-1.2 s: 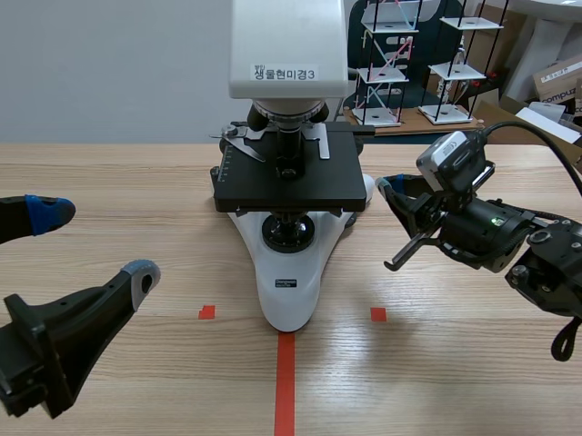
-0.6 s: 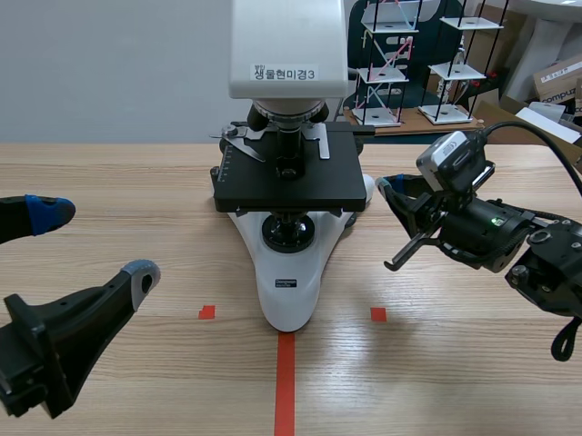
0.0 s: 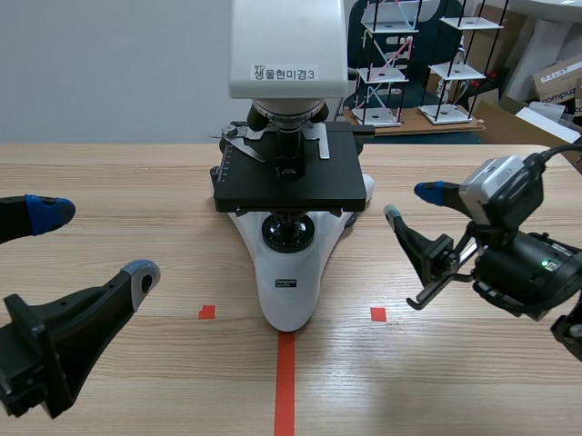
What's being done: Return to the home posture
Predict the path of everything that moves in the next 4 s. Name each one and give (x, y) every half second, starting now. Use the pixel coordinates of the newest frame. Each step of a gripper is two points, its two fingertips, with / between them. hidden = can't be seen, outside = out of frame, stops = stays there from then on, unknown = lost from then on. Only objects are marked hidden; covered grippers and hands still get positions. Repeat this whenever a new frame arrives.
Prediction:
robot's right gripper: (393, 210)/(420, 188) (385, 254)/(457, 195) (401, 287)/(480, 226) (401, 287)/(480, 226) (401, 287)/(480, 226) (401, 287)/(480, 226) (401, 282)/(480, 220) stops

